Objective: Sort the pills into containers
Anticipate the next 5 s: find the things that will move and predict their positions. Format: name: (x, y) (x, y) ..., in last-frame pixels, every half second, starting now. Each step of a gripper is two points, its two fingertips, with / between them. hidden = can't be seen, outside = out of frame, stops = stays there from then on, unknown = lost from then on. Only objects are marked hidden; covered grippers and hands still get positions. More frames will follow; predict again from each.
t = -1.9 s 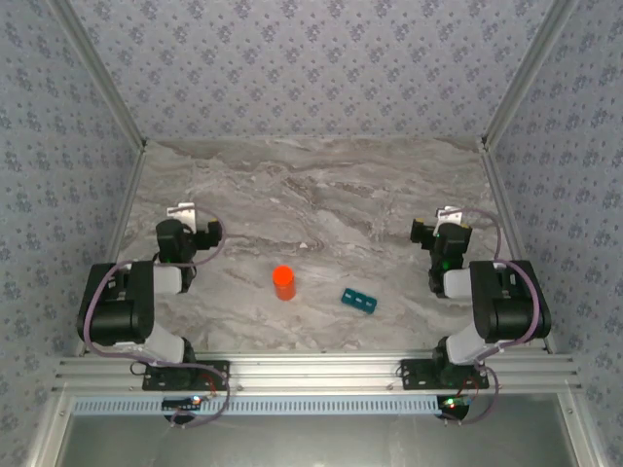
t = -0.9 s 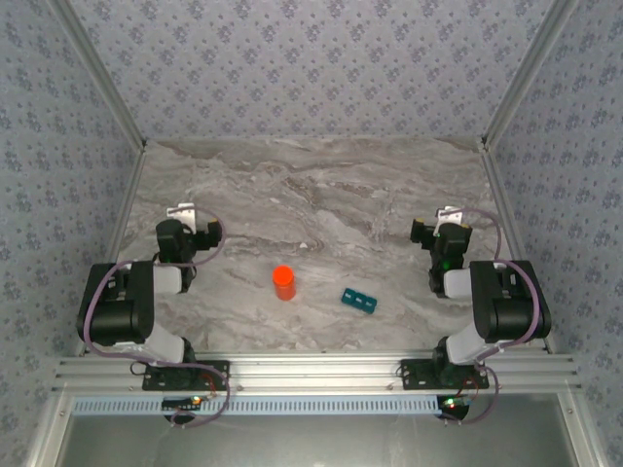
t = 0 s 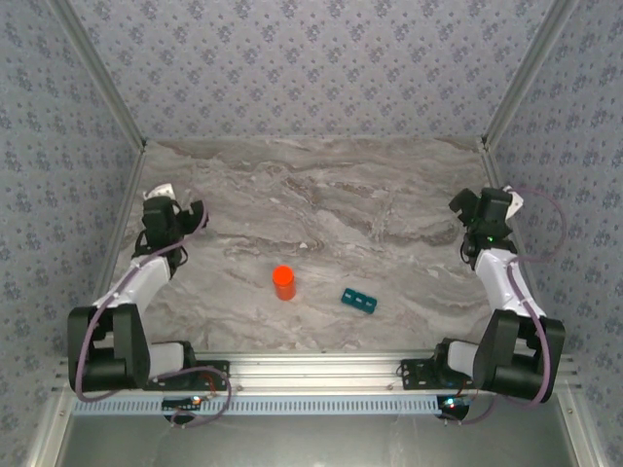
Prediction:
teal pill organizer: (359, 301) (359, 301) (359, 301) (359, 301) (357, 300) (348, 298) (342, 297) (340, 298) (338, 301) (335, 302) hidden
robot's left gripper: (163, 213)/(196, 203) (179, 213)/(209, 197) (197, 217)/(227, 202) (200, 218)/(230, 204) stops
robot's right gripper: (465, 198)/(491, 222) (382, 217)/(415, 225) (354, 282)/(386, 280) (354, 305)/(386, 305) (347, 311)/(378, 312) (326, 300)/(357, 299) (334, 292)/(365, 288) (324, 295)/(354, 289) (317, 310)/(345, 301) (327, 313)/(351, 304) (332, 315)/(351, 306)

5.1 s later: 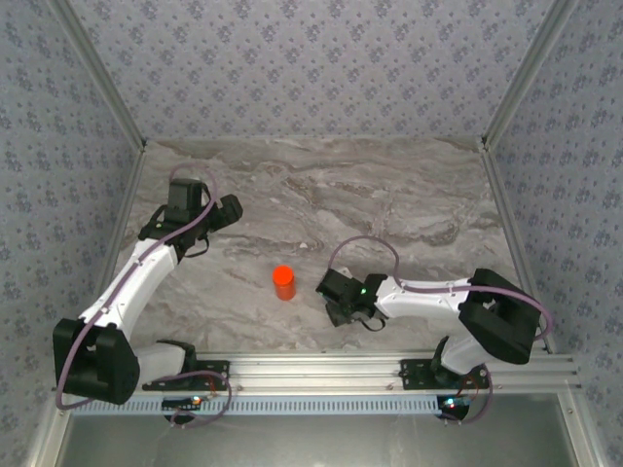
teal pill organizer: hidden hidden (337, 233) (330, 220) (328, 212) (327, 211) (327, 210) (327, 210) (327, 210) (333, 226) (335, 240)
robot's left gripper: (204, 219)/(234, 205) (205, 212)/(235, 197) (253, 183)/(275, 167) (296, 190)/(315, 172) (315, 201)/(333, 181) (317, 201)/(335, 181) (319, 202)/(336, 182) (321, 199)/(339, 179) (327, 198)/(344, 178) (275, 183)/(296, 163) (250, 191)/(271, 170)
robot's right gripper: (334, 314)/(351, 306) (333, 300)/(346, 295) (331, 241)/(344, 239) (324, 231)/(336, 229) (322, 224)/(334, 223) (321, 224)/(333, 223) (320, 223)/(332, 222) (320, 222)/(332, 221) (321, 223)/(332, 222) (331, 233)/(342, 232) (334, 261)/(345, 257)

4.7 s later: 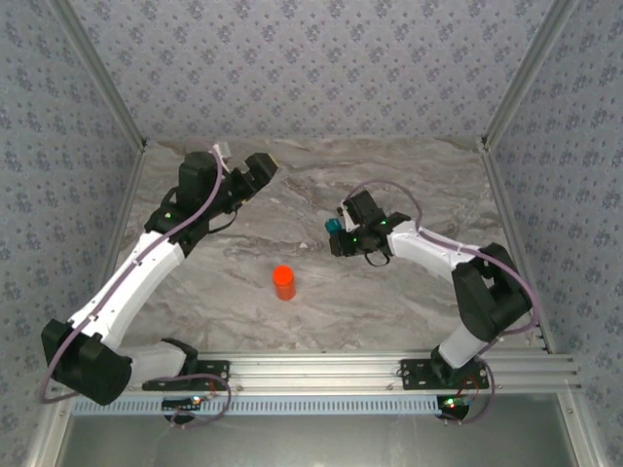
teal pill organizer: (336, 233) (334, 244) (336, 249) (340, 246) (341, 243) (341, 243) hidden hidden hidden hidden (341, 243)
robot's left gripper: (253, 184)/(274, 163) (250, 192)/(271, 171) (250, 191)/(271, 170) (250, 191)/(271, 170) (250, 191)/(271, 170) (244, 200)/(267, 181) (213, 223)/(235, 200) (207, 232)/(228, 209) (210, 230)/(230, 207) (211, 228)/(231, 206) (256, 192)/(287, 186)
robot's right gripper: (333, 246)/(345, 244) (335, 264)/(347, 259) (333, 267)/(353, 259) (358, 257)/(379, 252) (366, 244)/(387, 243) (339, 245)/(360, 241) (283, 257)/(307, 244) (267, 278)/(290, 263) (268, 282)/(289, 268) (268, 282)/(292, 266) (333, 221)/(360, 219)

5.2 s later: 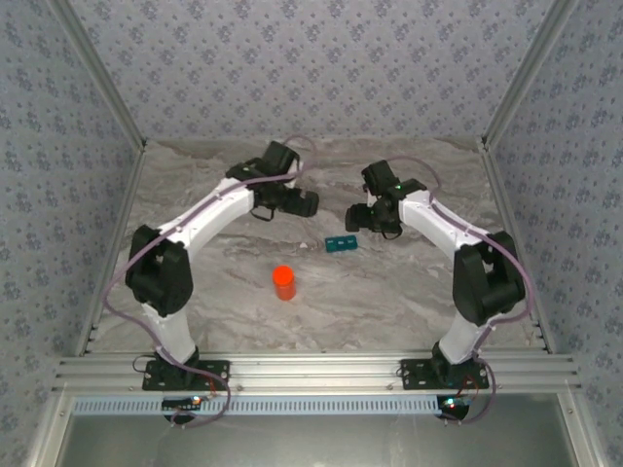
robot's left gripper: (279, 199)/(311, 206) (296, 217)/(324, 234) (304, 223)/(330, 242) (305, 223)/(331, 242) (305, 226)/(331, 245) (307, 233)/(333, 251) (308, 234)/(333, 252) (306, 221)/(333, 238) (307, 217)/(333, 233) (302, 215)/(329, 230) (309, 196)/(338, 209)
robot's right gripper: (351, 226)/(377, 227) (351, 235)/(376, 235) (354, 235)/(378, 236) (354, 239)/(379, 240) (354, 241)/(378, 242) (353, 241)/(378, 242) (353, 241)/(377, 242) (353, 241)/(377, 242) (352, 241)/(377, 242) (352, 241)/(376, 242) (350, 237)/(374, 237)

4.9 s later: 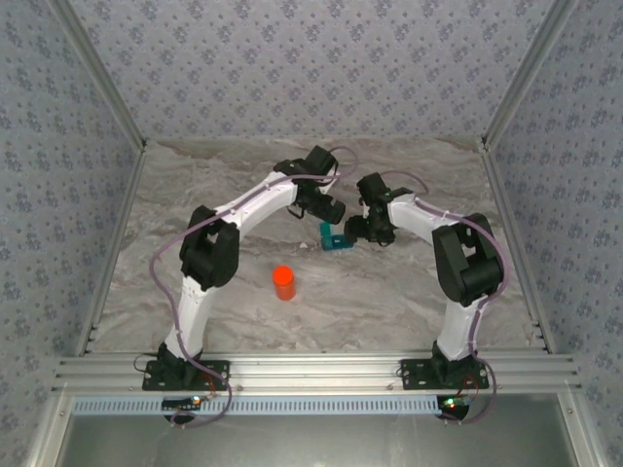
orange pill bottle: (283, 282) (283, 282) (283, 282) (283, 282) (282, 282) (282, 281) (281, 281) (283, 280) (299, 251) (323, 204) (323, 197)
robot's left gripper: (309, 203)/(337, 216) (290, 186)/(322, 196) (215, 200)/(247, 192) (207, 223)/(233, 207) (211, 219)/(236, 203) (212, 219)/(238, 203) (215, 220)/(240, 204) (216, 220)/(241, 203) (221, 221)/(244, 204) (237, 205)/(267, 201) (267, 204)/(291, 222)
robot's right gripper: (350, 238)/(374, 239) (349, 224)/(374, 224) (301, 232)/(327, 223) (273, 270)/(299, 255) (266, 277)/(290, 261) (268, 272)/(294, 256) (267, 275)/(293, 259) (272, 282)/(292, 270) (280, 266)/(296, 259) (315, 199)/(331, 199) (322, 176)/(337, 177)

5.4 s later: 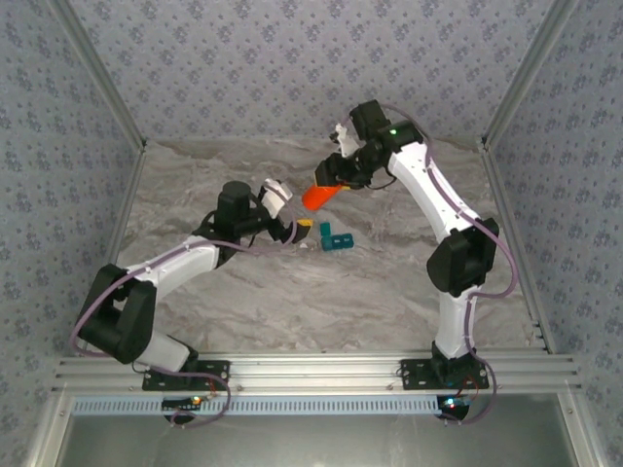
orange pill bottle: (322, 192) (311, 200) (311, 200) (311, 201) (311, 202) (313, 202) (314, 200) (315, 199) (315, 193) (315, 187) (314, 182)
robot's left gripper: (293, 193)/(312, 219) (300, 193)/(317, 217) (304, 194)/(317, 213) (306, 192)/(319, 211) (307, 198)/(319, 213) (310, 201)/(319, 215) (308, 198)/(320, 214) (311, 202)/(320, 214) (310, 195)/(320, 205) (308, 194)/(318, 203) (309, 190)/(319, 200)
robot's right gripper: (317, 183)/(331, 185) (304, 190)/(317, 193) (304, 192)/(317, 196) (304, 193)/(317, 196) (306, 192)/(318, 195) (307, 193)/(320, 197) (307, 191)/(319, 195) (308, 191)/(320, 195) (343, 161)/(360, 174) (334, 158)/(353, 171) (322, 158)/(339, 172)

